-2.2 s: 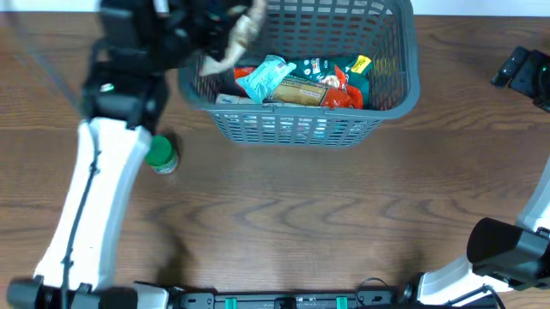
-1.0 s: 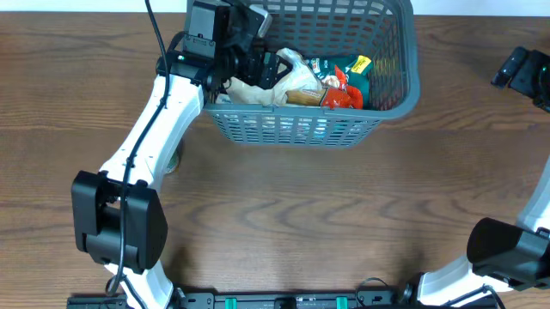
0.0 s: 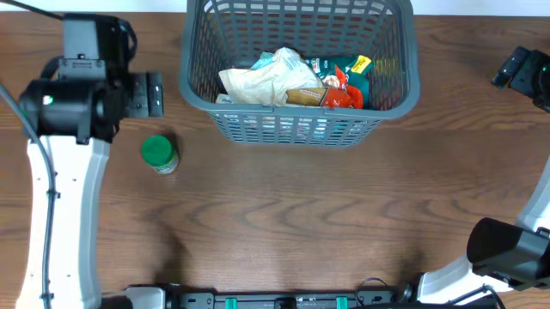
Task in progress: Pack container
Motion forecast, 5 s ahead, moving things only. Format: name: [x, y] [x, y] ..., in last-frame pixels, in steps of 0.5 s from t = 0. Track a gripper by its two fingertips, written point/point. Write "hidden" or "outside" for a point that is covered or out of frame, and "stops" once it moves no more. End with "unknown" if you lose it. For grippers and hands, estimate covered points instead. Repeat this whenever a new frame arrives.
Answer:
robot's left gripper: [91, 93]/[148, 94] [111, 115]/[164, 117] [118, 132]/[165, 128] [134, 148]/[177, 143] [138, 152]/[178, 148] [140, 151]/[180, 147] [138, 152]/[178, 148] [140, 161]/[180, 158] [149, 156]/[170, 154] [148, 155]/[169, 153] [140, 132]/[162, 130]

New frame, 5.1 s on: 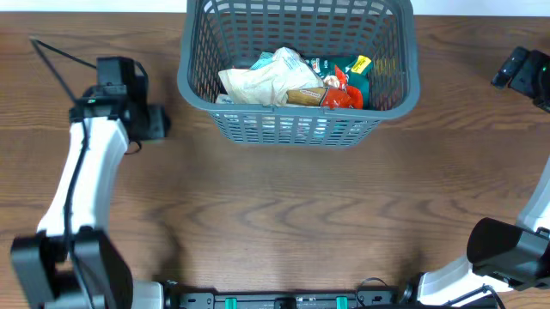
green-lidded jar: hidden hidden [166, 36] [228, 35] [258, 50] [268, 68] [278, 86] [284, 97] stops
robot's left gripper: [135, 125]/[158, 122] [112, 84]/[140, 82] [153, 27]/[180, 36] [231, 29]/[251, 39] [248, 43]/[268, 52] [253, 54]/[272, 62] [244, 52]/[281, 67] [210, 16]/[257, 33] [97, 88]/[161, 92] [84, 95]/[150, 97] [84, 95]/[150, 97]

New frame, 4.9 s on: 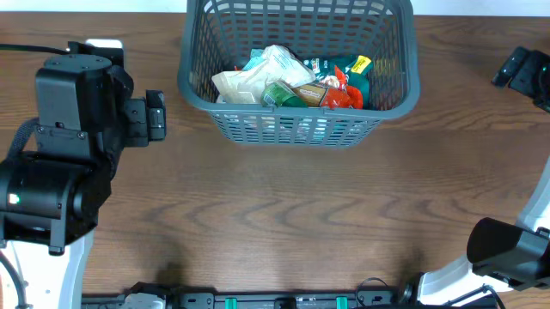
robot's left gripper: [84, 95]/[150, 97] [74, 96]/[141, 97] outside/[75, 128] [13, 179]/[73, 145] [71, 174]/[111, 146] [89, 180]/[128, 158] [110, 179]/[148, 163] [118, 179]/[155, 164] [128, 181]/[164, 168] [123, 177]/[169, 171] [123, 177]/[170, 172]

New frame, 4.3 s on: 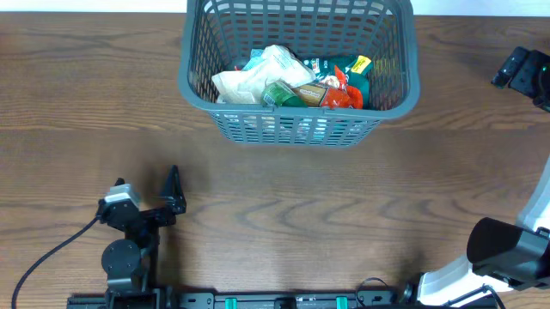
robot's right gripper: [504, 81]/outside [504, 81]/outside [504, 81]/outside [504, 81]/outside [504, 81]/outside [504, 81]/outside [497, 50]/[543, 77] [486, 4]/[542, 24] [479, 43]/[548, 49] [438, 124]/[498, 125] [410, 156]/[464, 152]

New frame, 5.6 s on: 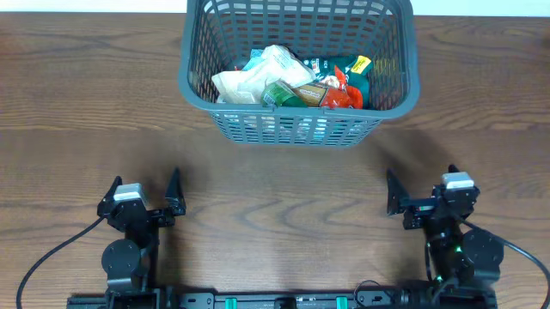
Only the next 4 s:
robot's right gripper: [394, 172]/[443, 167] [387, 173]/[433, 166] [383, 176]/[427, 170] stops

